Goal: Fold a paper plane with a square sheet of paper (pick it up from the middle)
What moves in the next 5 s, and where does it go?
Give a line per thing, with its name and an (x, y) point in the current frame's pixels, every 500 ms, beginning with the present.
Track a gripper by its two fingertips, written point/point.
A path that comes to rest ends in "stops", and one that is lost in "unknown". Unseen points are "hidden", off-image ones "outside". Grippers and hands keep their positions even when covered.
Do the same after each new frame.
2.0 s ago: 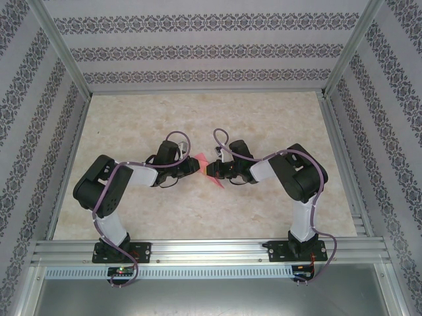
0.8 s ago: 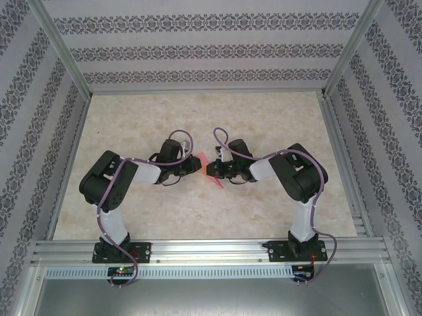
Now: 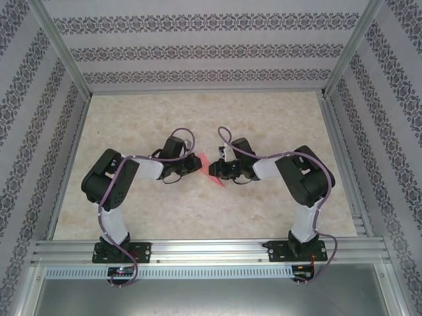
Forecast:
robot's left gripper: (199, 166)/(201, 165) (200, 166)/(203, 164) (200, 164)/(204, 162) (206, 170)/(208, 169) (207, 168)/(209, 167) (207, 169)/(209, 168) (207, 169)/(209, 168) (207, 165)/(211, 164) (213, 172)/(216, 171) (212, 174)/(215, 173) (212, 174)/(214, 174)
robot's right gripper: (207, 173)/(209, 174) (211, 176)/(211, 176) (212, 175)/(212, 175) (213, 175)/(213, 175) (213, 175)/(213, 175) (212, 174)/(213, 175) (216, 180)/(217, 180) stops

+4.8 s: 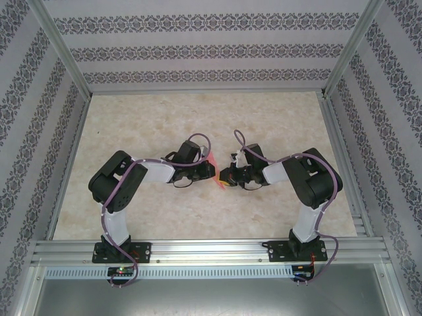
robot's left gripper: (212, 174)/(215, 173) (212, 174)/(214, 173) (212, 174)/(214, 173) (212, 174)/(214, 173) (212, 174)/(214, 173) (212, 174)/(214, 173) (212, 174)/(214, 173) (212, 174)/(214, 173) (212, 174)/(214, 173) (209, 163)/(212, 163) (206, 159)/(209, 159)
robot's right gripper: (217, 180)/(217, 180) (220, 182)/(221, 183) (221, 182)/(223, 183) (217, 183)/(218, 183) (219, 186)/(220, 187) (221, 187)/(221, 187) (222, 189)/(223, 190) (222, 184)/(222, 184) stops

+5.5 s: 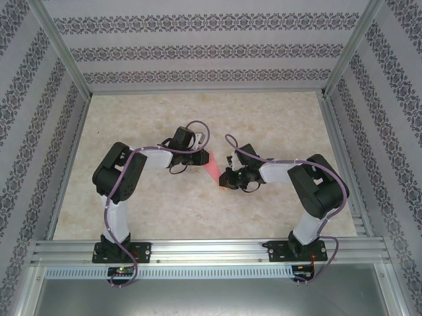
robot's left gripper: (205, 159)/(208, 159) (197, 154)/(200, 154) (190, 143)/(193, 143) (214, 167)/(215, 167) (218, 176)/(218, 176) (216, 176)/(216, 176) (199, 157)/(199, 157) (191, 151)/(192, 151) (180, 142)/(186, 140) (198, 157)/(216, 156) (202, 164)/(218, 164)
robot's right gripper: (219, 186)/(220, 186) (220, 186)/(221, 186) (220, 186)/(220, 186) (220, 186)/(220, 186) (220, 186)/(220, 186) (221, 186)/(221, 186) (221, 187)/(221, 187) (220, 186)/(221, 186) (220, 166)/(231, 170) (252, 151)/(270, 162) (256, 153)/(274, 164)

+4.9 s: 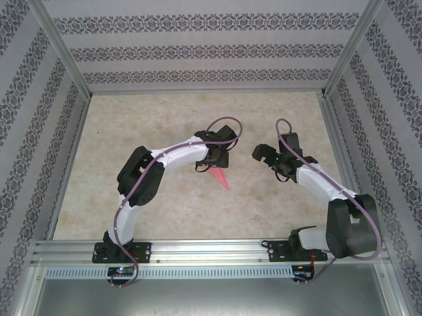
pink folded paper: (214, 168) (214, 169) (212, 169) (215, 164) (218, 167) (221, 170) (224, 173) stops
robot's left gripper: (203, 162)/(220, 163) (203, 165)/(215, 165) (204, 166)/(207, 166) (209, 158)/(210, 158) (221, 163)/(222, 163) (218, 169)/(219, 169) (217, 169)/(217, 169) stops
robot's right gripper: (256, 154)/(274, 165) (258, 153)/(276, 164) (258, 154)/(276, 165) (256, 153)/(275, 164) (250, 153)/(263, 159) (229, 169)/(237, 171) (224, 170)/(232, 172) (222, 165)/(229, 168) (222, 170)/(231, 173) (222, 177)/(230, 180) (218, 181)/(227, 184)

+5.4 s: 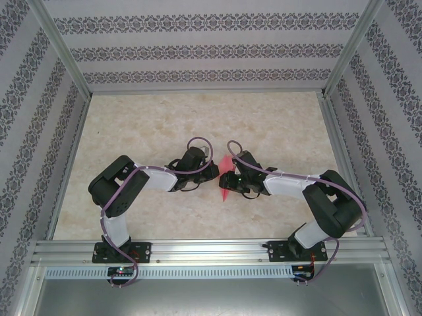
pink folded paper: (226, 174) (226, 175) (226, 176) (227, 176) (230, 175) (229, 175) (228, 170) (226, 144) (226, 139) stops
robot's left gripper: (218, 171)/(218, 171) (217, 172)/(218, 172) (217, 172)/(218, 171) (205, 168)/(214, 164) (179, 166)/(197, 158) (175, 169)/(196, 161) (171, 170)/(192, 162) (164, 168)/(185, 159) (163, 169)/(184, 160) (163, 169)/(184, 161) (139, 150)/(163, 143)
robot's right gripper: (220, 184)/(228, 186) (224, 183)/(227, 183) (223, 182)/(227, 183) (227, 180)/(228, 180) (230, 179)/(232, 179) (230, 181)/(233, 181) (230, 179)/(230, 179) (226, 146)/(226, 146) (225, 145)/(226, 145) (223, 145)/(229, 145) (246, 111)/(270, 117)

